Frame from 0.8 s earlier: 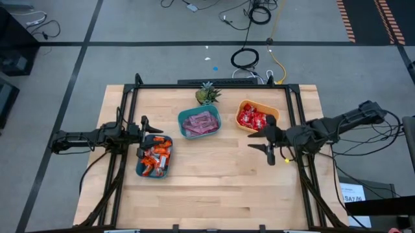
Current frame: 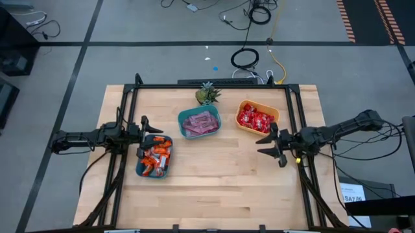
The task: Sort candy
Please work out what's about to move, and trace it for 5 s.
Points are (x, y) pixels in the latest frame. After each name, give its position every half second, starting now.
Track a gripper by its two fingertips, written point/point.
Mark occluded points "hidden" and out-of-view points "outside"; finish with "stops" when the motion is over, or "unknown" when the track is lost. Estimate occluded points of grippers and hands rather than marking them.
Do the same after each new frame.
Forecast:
robot's left gripper: (164, 133)/(163, 142) (164, 133)/(163, 142) (164, 132)/(163, 142) (164, 132)/(163, 142) (163, 128)/(163, 137) (159, 117)/(163, 126) stops

